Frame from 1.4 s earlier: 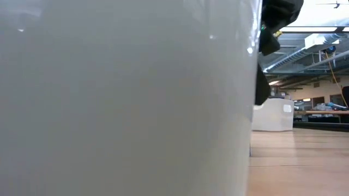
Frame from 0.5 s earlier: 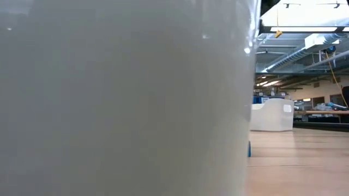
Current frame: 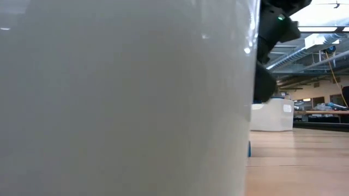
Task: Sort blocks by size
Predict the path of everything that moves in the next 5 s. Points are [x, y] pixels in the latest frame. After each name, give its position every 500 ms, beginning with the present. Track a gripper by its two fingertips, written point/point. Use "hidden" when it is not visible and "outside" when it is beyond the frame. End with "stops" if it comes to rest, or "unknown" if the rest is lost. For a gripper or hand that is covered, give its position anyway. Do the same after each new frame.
robot's left gripper: [124, 62]/[126, 57] [125, 60]/[127, 55] [126, 63]/[128, 58] [135, 90]/[139, 87] [140, 95]/[145, 93] [140, 95]/[144, 93] [141, 95]/[145, 93] [143, 95]/[147, 92] [143, 95]/[147, 92] [143, 97]/[147, 94] [153, 108]/[155, 109]
robot's right gripper: [188, 130]/[183, 122] [197, 145]/[194, 138] [194, 128]/[193, 125] [236, 74]/[239, 73] [243, 79]/[252, 75] [220, 44]/[211, 54] [250, 80]/[205, 83] [252, 115]/[200, 105] [246, 144]/[194, 129] [225, 91]/[190, 84] outside/[197, 4]

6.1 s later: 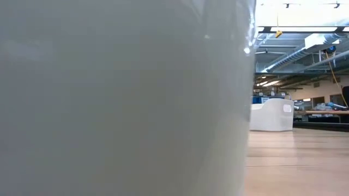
white plastic bin: [125, 97] [125, 97] [125, 97] [133, 97] [153, 97] [165, 97] stops
robot's left gripper: [151, 115]/[152, 112] [145, 108]/[146, 108] [144, 119]/[144, 121] [148, 126]/[149, 128] [151, 126]/[153, 128] [154, 127]/[155, 128] [158, 107]/[159, 107] [201, 85]/[204, 83] [224, 90]/[228, 88] [228, 94]/[235, 87] [211, 75]/[215, 71]
robot's right gripper: [214, 3]/[201, 11] [213, 11]/[201, 17] [202, 10]/[195, 16] [198, 5]/[192, 13] [198, 5]/[192, 13] [197, 4]/[192, 13] outside outside outside outside outside

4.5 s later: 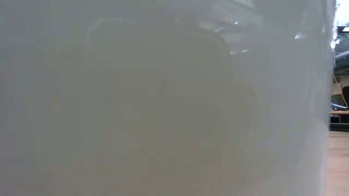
robot's left gripper: [228, 94]/[235, 87] [211, 75]/[215, 71] [158, 52]/[159, 50] [127, 54]/[127, 51] [124, 61]/[124, 58] [124, 60]/[125, 57] [124, 61]/[125, 57] [124, 62]/[125, 59] [124, 63]/[125, 60] [128, 65]/[129, 62] [110, 58]/[110, 58]
robot's right gripper: outside outside [195, 37]/[191, 46] [249, 101]/[208, 98] [242, 130]/[197, 121] [236, 156]/[200, 147] [236, 140]/[222, 137] [235, 69]/[235, 66] [244, 91]/[250, 88] [230, 69]/[235, 70] [253, 32]/[253, 33]

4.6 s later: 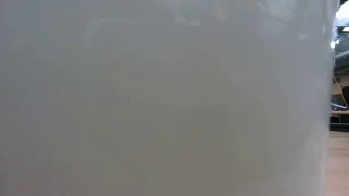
robot's left gripper: [127, 59]/[127, 56] [107, 60]/[107, 60] [100, 62]/[100, 62] [100, 64]/[100, 64] [98, 59]/[98, 59] [97, 58]/[97, 58] [100, 68]/[100, 67] [101, 75]/[100, 74] stops
robot's right gripper: [232, 59]/[235, 61] [260, 28]/[260, 28] [278, 42]/[278, 42] [280, 47]/[280, 47] [281, 55]/[281, 55] [277, 56]/[277, 56] [281, 56]/[280, 57] stops

